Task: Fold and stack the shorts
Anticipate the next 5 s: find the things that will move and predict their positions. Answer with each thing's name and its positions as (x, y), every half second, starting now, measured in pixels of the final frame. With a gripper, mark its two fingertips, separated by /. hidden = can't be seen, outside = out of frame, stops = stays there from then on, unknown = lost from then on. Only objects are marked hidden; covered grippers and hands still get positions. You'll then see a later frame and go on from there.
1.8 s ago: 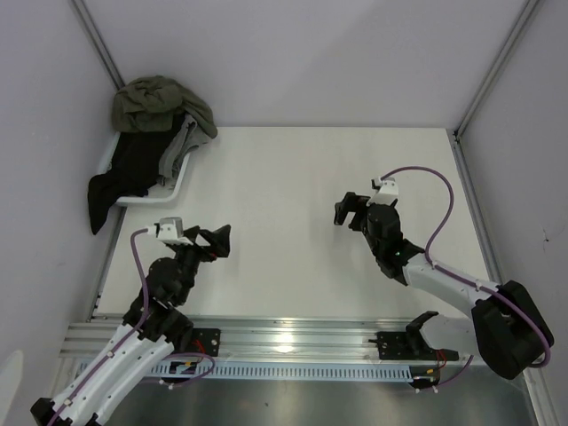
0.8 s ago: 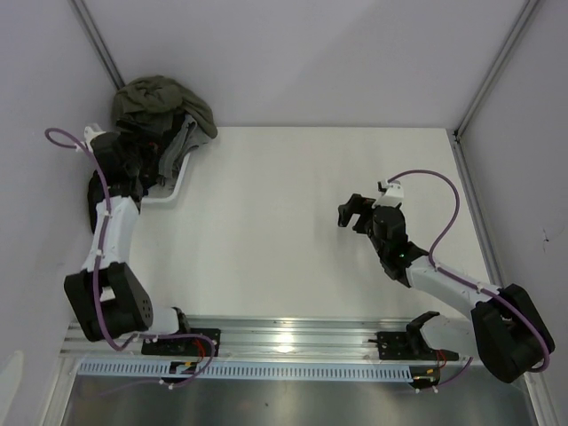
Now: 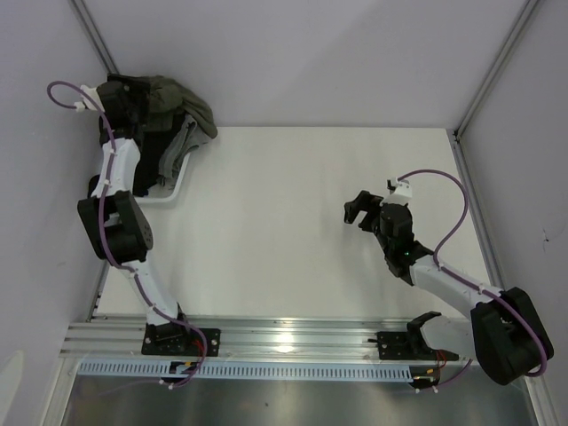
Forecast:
olive green shorts: (162, 105) (165, 86) (168, 67) (186, 62) (245, 144) (265, 233) (265, 241) (261, 246) (261, 246) (266, 249) (272, 252)
robot's left gripper: (146, 105)/(148, 80) (154, 104)/(154, 94) (153, 82)/(153, 82) outside (246, 122)/(246, 122) (252, 209)/(253, 208) (226, 225)/(242, 215) (217, 246)/(238, 237) (214, 253)/(237, 244) (215, 253)/(238, 245) (218, 242)/(242, 235)
robot's right gripper: (346, 204)/(372, 210) (348, 204)/(374, 210) (349, 203)/(375, 210) (348, 205)/(374, 212) (351, 203)/(377, 209) (340, 210)/(364, 212) (293, 235)/(311, 223) (282, 246)/(295, 231) (275, 247)/(285, 239) (289, 232)/(289, 232) (276, 212)/(276, 212)

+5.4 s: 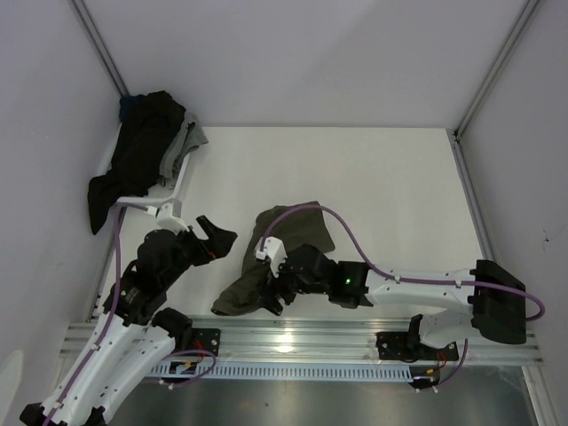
olive green shorts: (276, 255) (276, 255) (276, 255) (283, 251) (323, 230) (342, 220) (343, 219) (335, 208) (321, 188) (301, 184) (273, 213)
robot's left gripper: (210, 241)/(235, 234) (217, 254)/(242, 247) (225, 264)/(248, 257) (228, 268)/(251, 261) (236, 258)/(260, 255) (273, 236)/(297, 243) (277, 248)/(297, 253) (295, 256)/(295, 256) (248, 172)/(248, 172) (210, 176)/(210, 176) (210, 183)/(210, 183)
robot's right gripper: (256, 302)/(268, 279) (290, 245)/(312, 236) (319, 245)/(341, 247) (327, 240)/(327, 240) (375, 172)/(375, 172) (378, 168)/(378, 168) (377, 168)/(377, 168) (376, 165)/(376, 165) (388, 126)/(388, 126) (399, 149)/(399, 149) (373, 193)/(373, 193)

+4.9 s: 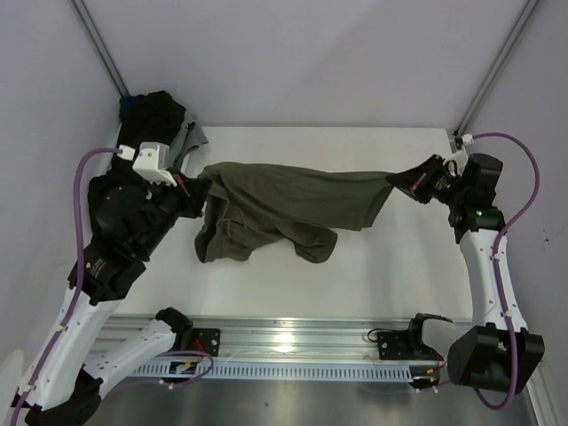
olive green shorts: (278, 206) (260, 230) (257, 231) stops
robot's left gripper: (208, 179)/(208, 179) (209, 194)/(209, 194) (209, 194)/(209, 194) (210, 195)/(210, 195) stops
robot's right gripper: (387, 178)/(387, 178) (348, 232)/(348, 232) (333, 224)/(344, 235) (321, 233)/(331, 240) (317, 237)/(325, 243) (313, 235)/(318, 238) (316, 237)/(319, 239) (317, 234)/(319, 236) (315, 233)/(319, 234) (314, 232)/(317, 233) (310, 232)/(314, 233)

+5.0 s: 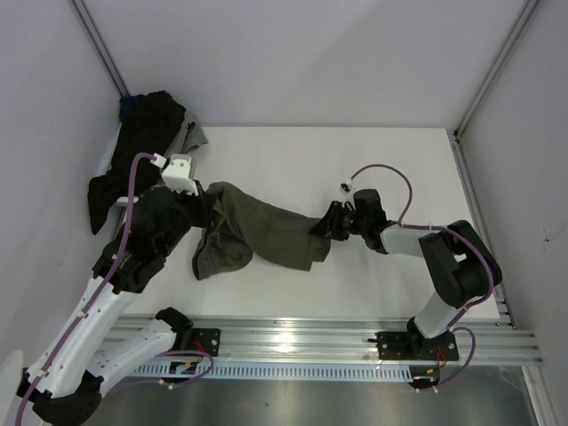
olive green shorts: (254, 231) (255, 229) (273, 208) (282, 203) (277, 228) (290, 228) (308, 152) (249, 287) (311, 285) (321, 258) (326, 242)
robot's left gripper: (213, 195)/(213, 195) (213, 195)/(213, 195) (199, 186)/(199, 186) (180, 188)/(180, 188) (155, 200)/(155, 200) (181, 154)/(181, 154) (215, 135)/(215, 135) (124, 226)/(124, 226) (244, 201)/(244, 201) (284, 186)/(284, 186) (303, 155)/(304, 155)
robot's right gripper: (310, 231)/(314, 233) (319, 228)/(319, 228) (373, 181)/(373, 181) (405, 161)/(405, 161) (423, 178)/(423, 178) (432, 141)/(432, 141) (418, 133)/(418, 133) (431, 242)/(431, 242) (407, 199)/(407, 199) (404, 213)/(404, 213) (409, 208)/(409, 208)

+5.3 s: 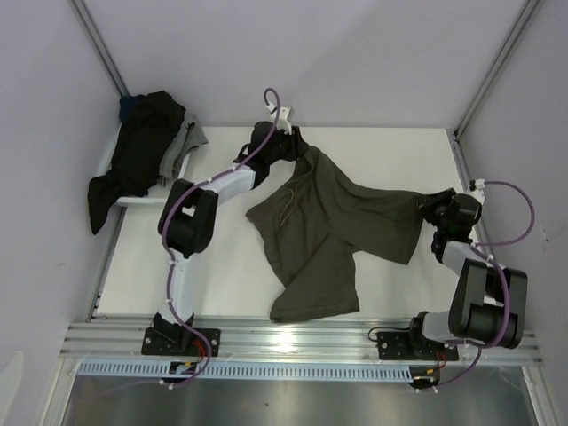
olive green shorts: (329, 234) (330, 235) (330, 235) (330, 235) (330, 235) (324, 229) (316, 221) (306, 218) stops
robot's left gripper: (298, 144)/(309, 146) (274, 130)/(296, 130) (253, 187)/(276, 184) (237, 214)/(262, 210) (247, 216)/(265, 211) (260, 211)/(260, 211) (236, 217)/(236, 217) (229, 218)/(229, 218) stops
robot's right gripper: (419, 195)/(420, 197) (427, 176)/(439, 195) (392, 186)/(409, 201) (330, 230)/(350, 234) (358, 199)/(368, 203) (377, 204)/(379, 205) (353, 180)/(356, 182) (336, 184)/(356, 192) (302, 273)/(323, 266) (307, 282)/(329, 275) (335, 272)/(353, 275)

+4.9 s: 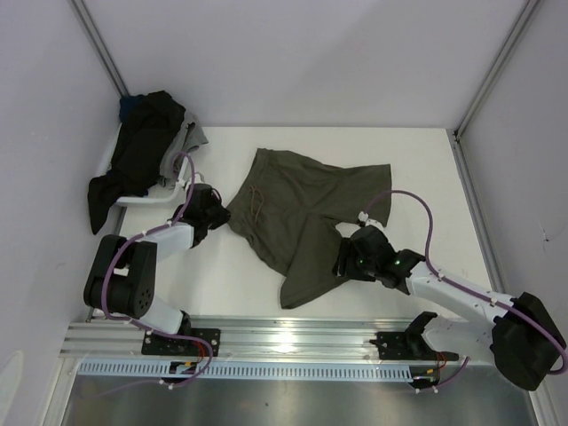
olive green shorts: (304, 217) (303, 217) (300, 217) (300, 217) (300, 216) (301, 216) (299, 216) (298, 216) (296, 216) (288, 220) (281, 224)
robot's left gripper: (228, 213)/(228, 213) (227, 214)/(227, 214) (225, 214)/(225, 214) (221, 213)/(221, 213) (216, 213)/(216, 213) (216, 213)/(216, 213) (215, 211)/(215, 211) (214, 209)/(214, 209) (208, 208)/(208, 208) (203, 209)/(203, 209) (194, 208)/(194, 208)
robot's right gripper: (334, 270)/(351, 273) (336, 271)/(351, 275) (340, 263)/(345, 264) (360, 257)/(360, 257) (373, 242)/(388, 250) (330, 262)/(347, 259) (321, 298)/(334, 289) (322, 302)/(329, 295) (318, 309)/(318, 309) (309, 320)/(309, 320) (298, 325)/(298, 325)

